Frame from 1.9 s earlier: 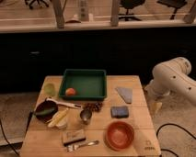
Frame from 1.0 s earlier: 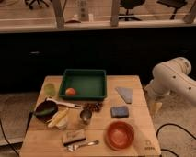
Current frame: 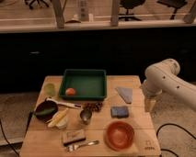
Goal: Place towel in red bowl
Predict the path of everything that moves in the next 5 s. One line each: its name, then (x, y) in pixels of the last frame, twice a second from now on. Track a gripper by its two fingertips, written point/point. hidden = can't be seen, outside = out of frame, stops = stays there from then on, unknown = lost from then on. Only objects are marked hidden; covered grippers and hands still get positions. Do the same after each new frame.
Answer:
robot's right gripper: (147, 110)/(141, 89) (145, 109)/(139, 89) (144, 107)/(137, 88) (144, 105)/(137, 86) (143, 103)/(135, 85) (142, 102)/(135, 85) (141, 101)/(133, 84) (139, 101)/(132, 85) (138, 102)/(130, 86) (137, 103)/(129, 88) (135, 104)/(127, 89)

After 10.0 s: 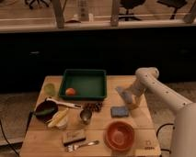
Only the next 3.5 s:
robot's right gripper: (137, 105)/(124, 92) (137, 105)/(124, 92) (137, 105)/(124, 92) (137, 105)/(124, 92) (137, 105)/(124, 92) (134, 103)/(125, 94) (131, 99)/(129, 97) (130, 98)/(129, 98)

